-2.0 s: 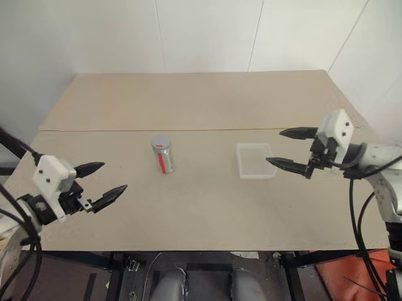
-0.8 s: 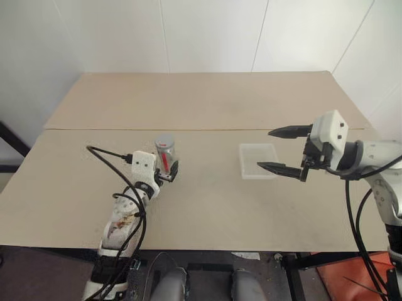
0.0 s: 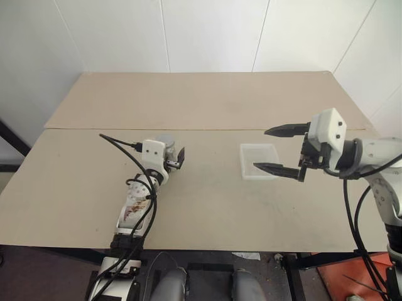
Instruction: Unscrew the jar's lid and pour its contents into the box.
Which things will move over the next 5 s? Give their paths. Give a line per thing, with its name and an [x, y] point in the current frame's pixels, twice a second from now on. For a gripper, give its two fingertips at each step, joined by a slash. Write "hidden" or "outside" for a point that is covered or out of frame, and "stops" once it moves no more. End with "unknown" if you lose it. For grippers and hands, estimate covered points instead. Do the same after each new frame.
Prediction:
silver jar with red stripe: [166, 155] [168, 149] [175, 128] [184, 136] [183, 136] [181, 138] [178, 140] [176, 142] [168, 140] [169, 140] [165, 143]
grey lid with red mark: [165, 140] [166, 135] [170, 107] [181, 116] [180, 117] [178, 118] [175, 121] [171, 123] [163, 121] [165, 120] [161, 124]
left gripper: [160, 143]/[184, 147] [163, 136]/[180, 142] [184, 115]/[190, 130] [195, 125]/[202, 139] [194, 125]/[201, 139] [193, 126]/[199, 141] [191, 128]/[197, 145] [190, 130]/[195, 148] [182, 128]/[187, 143] [182, 127]/[187, 142] [180, 130]/[185, 146]
right gripper: [264, 132]/[253, 164] [251, 124]/[241, 158] [177, 95]/[166, 121] [174, 99]/[161, 122] [175, 102]/[163, 123] [172, 106]/[165, 126] [170, 108]/[170, 135] [168, 110]/[174, 143] [170, 97]/[161, 130] [161, 103]/[151, 129] [180, 106]/[169, 130]

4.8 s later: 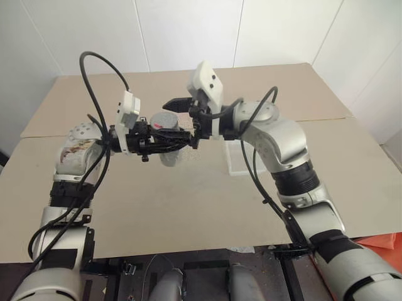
right gripper: [162, 107]/[152, 132] [208, 104]/[195, 125] [175, 102]/[166, 132] [183, 98]/[172, 126] [190, 95]/[177, 120] [195, 95]/[183, 120] [175, 99]/[164, 126] [169, 101]/[158, 127] [183, 101]/[172, 126] [174, 99]/[163, 125] [154, 95]/[144, 124]

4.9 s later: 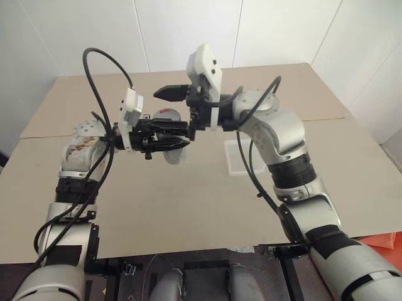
silver jar with red stripe: [171, 139] [170, 138] [169, 137] [169, 138] [168, 139] [171, 139] [171, 139] [171, 139] [171, 139] [171, 143] [172, 153]
grey lid with red mark: [167, 119] [166, 118] [165, 117] [164, 118] [164, 120] [166, 119] [167, 119] [167, 119] [166, 119] [170, 113] [208, 97]
left gripper: [187, 127]/[190, 142] [185, 127]/[189, 141] [184, 126]/[188, 140] [185, 127]/[188, 141] [186, 127]/[188, 142] [187, 127]/[190, 142] [188, 127]/[190, 142] [188, 127]/[190, 142] [187, 127]/[190, 143] [187, 132]/[190, 147] [189, 143]/[191, 158]
right gripper: [153, 95]/[143, 124] [158, 96]/[148, 124] [163, 97]/[153, 125] [175, 101]/[166, 129] [189, 105]/[182, 134] [172, 99]/[163, 129] [164, 104]/[155, 132] [163, 105]/[155, 133] [162, 107]/[155, 131] [166, 102]/[159, 123] [205, 86]/[196, 103]

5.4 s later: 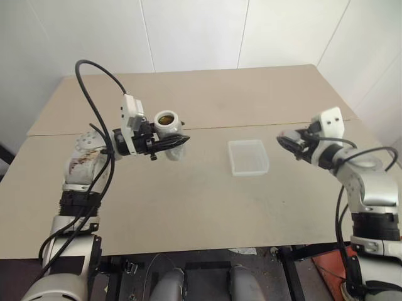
silver jar with red stripe: [171, 135] [199, 120] [231, 104] [251, 110] [251, 115] [209, 112] [195, 124] [235, 122] [263, 117] [240, 107] [203, 124]
grey lid with red mark: [290, 138] [294, 155] [294, 163] stops
left gripper: [185, 123]/[190, 137] [208, 112]/[214, 114] [234, 101]/[240, 90] [260, 114]/[270, 107] [259, 121]/[267, 114] [210, 109]/[217, 99] [188, 115]/[205, 121] [236, 122]/[248, 122] [270, 124]/[280, 118] [245, 110]/[255, 104] [197, 115]/[213, 122]
right gripper: [289, 130]/[276, 138] [292, 139]/[278, 148] [287, 138]/[273, 149] [290, 137]/[275, 147] [294, 136]/[278, 147] [297, 139]/[280, 154] [313, 152]/[297, 172] [318, 144]/[301, 165] [322, 138]/[304, 159] [318, 138]/[300, 158] [300, 136]/[284, 156]

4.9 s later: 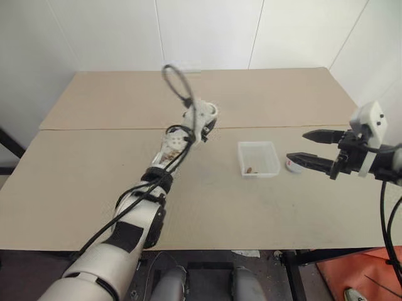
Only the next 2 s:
silver jar with red stripe: [206, 119] [189, 142] [188, 143] [186, 144] [185, 144]
left gripper: [200, 111]/[216, 119] [182, 132]/[200, 134] [176, 141]/[198, 148] [158, 157]/[176, 178] [120, 154]/[134, 186]
right gripper: [302, 135]/[286, 155] [293, 138]/[278, 159] [292, 140]/[278, 161] [290, 147]/[277, 169] [285, 146]/[275, 171]

